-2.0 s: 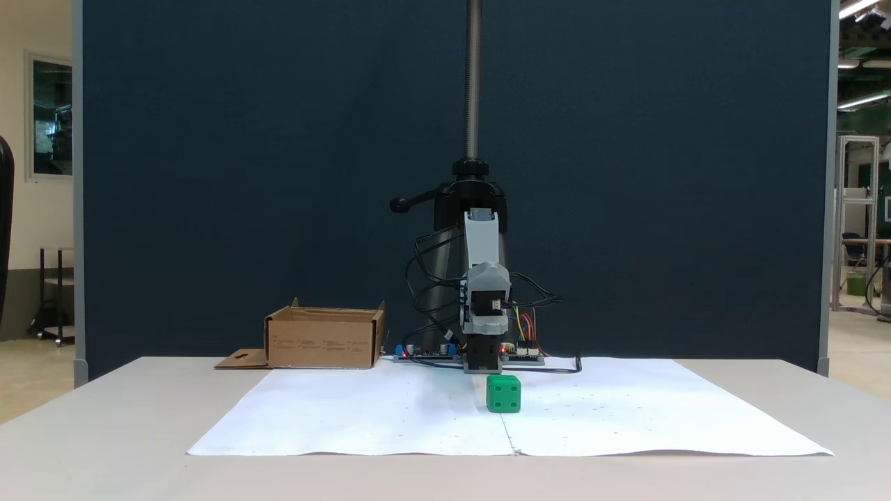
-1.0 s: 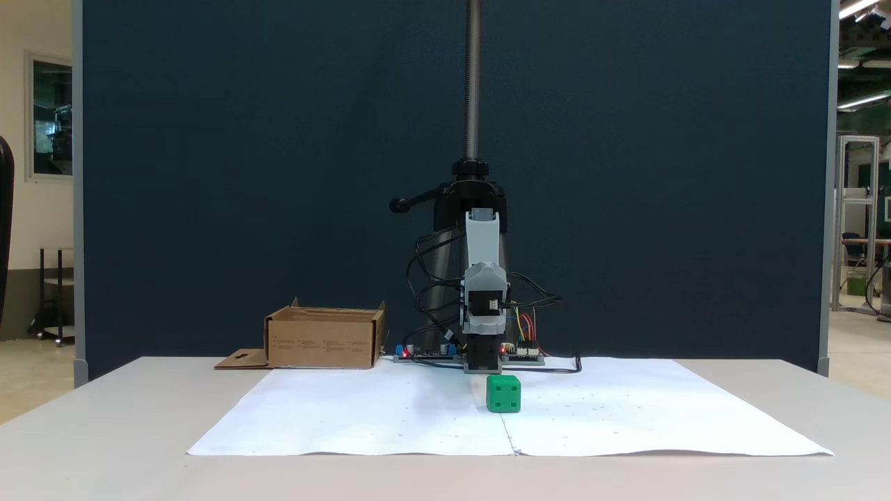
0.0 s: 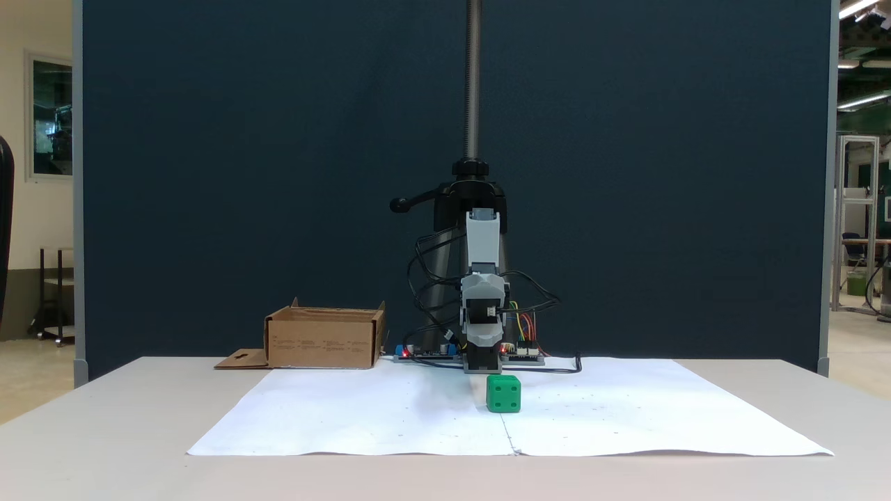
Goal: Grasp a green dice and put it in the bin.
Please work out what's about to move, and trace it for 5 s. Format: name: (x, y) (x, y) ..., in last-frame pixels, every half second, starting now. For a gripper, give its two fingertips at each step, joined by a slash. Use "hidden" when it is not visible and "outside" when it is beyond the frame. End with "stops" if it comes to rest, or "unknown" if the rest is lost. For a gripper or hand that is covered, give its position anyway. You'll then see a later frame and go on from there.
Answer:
gripper: (486, 265)/(490, 309) (482, 258)/(486, 301) (508, 281)/(512, 307) (518, 320)/(520, 329) (521, 332)/(523, 334) (524, 342)/(525, 342) (526, 365)/(521, 359) (512, 376)/(511, 366) (512, 392)/(511, 379) (517, 407)/(515, 393) (508, 412)/(508, 396)

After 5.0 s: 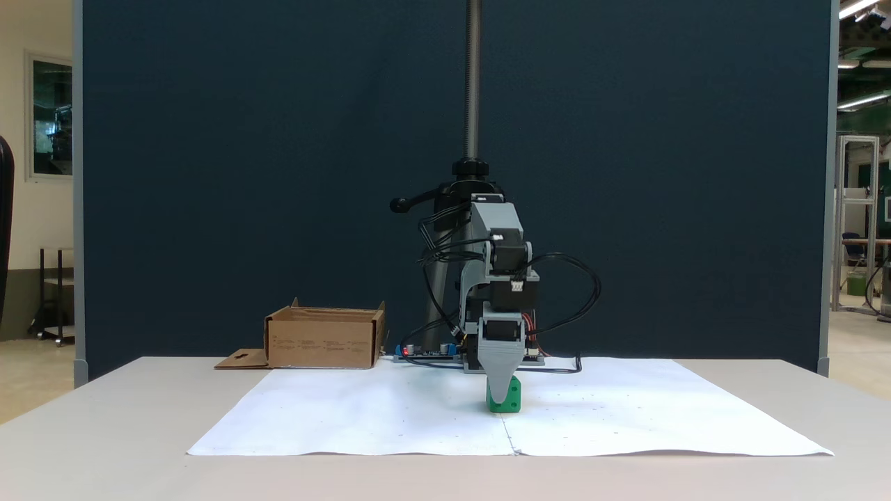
green dice: (504, 394) (504, 394) (504, 394) (504, 394) (504, 394) (504, 394) (504, 394) (504, 394) (490, 383) (425, 337) (360, 292)
gripper: (508, 412)/(508, 396) (503, 407)/(504, 395) (503, 410)/(505, 399) (517, 412)/(516, 402) (519, 414)/(518, 405) (520, 415)/(518, 406) (513, 415)/(513, 407) (512, 417)/(512, 412) (511, 416)/(511, 412) (457, 347)/(465, 357) (346, 270)/(360, 288)

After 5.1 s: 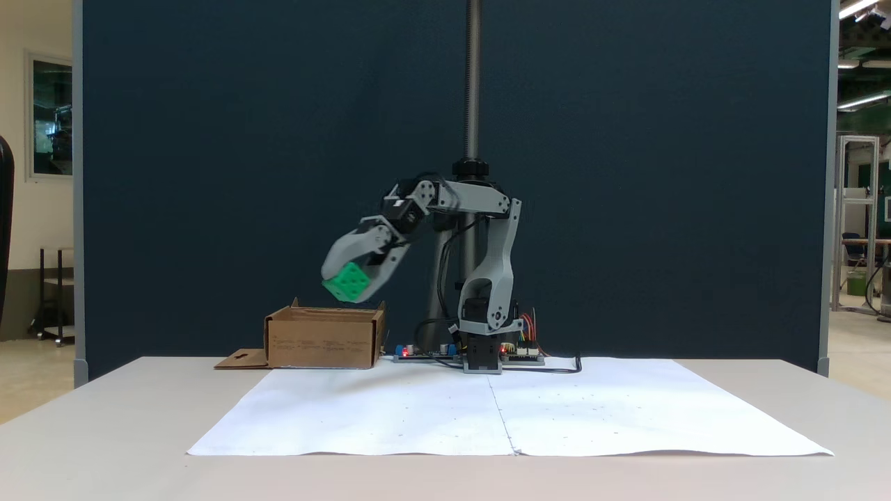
green dice: (347, 283) (337, 281) (339, 289) (338, 301) (333, 305) hidden hidden hidden hidden hidden hidden
gripper: (313, 264)/(328, 282) (293, 257)/(307, 273) (309, 280)/(324, 292) (316, 292)/(331, 302) (300, 299)/(315, 309) (288, 296)/(317, 314) (276, 253)/(303, 280) (304, 215)/(327, 252) (409, 233)/(421, 272) (477, 324)/(480, 350) (489, 309)/(490, 345)

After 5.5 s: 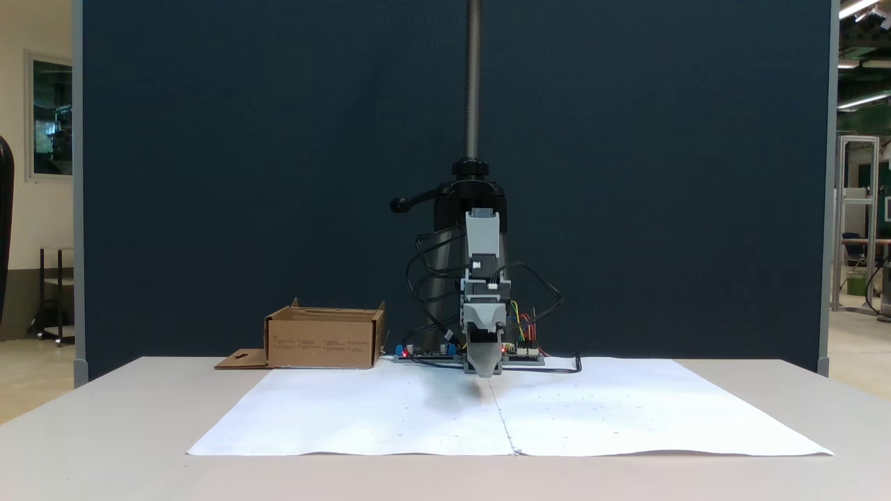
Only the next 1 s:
gripper: (490, 311)/(491, 350) (491, 293)/(492, 336) (490, 253)/(492, 299)

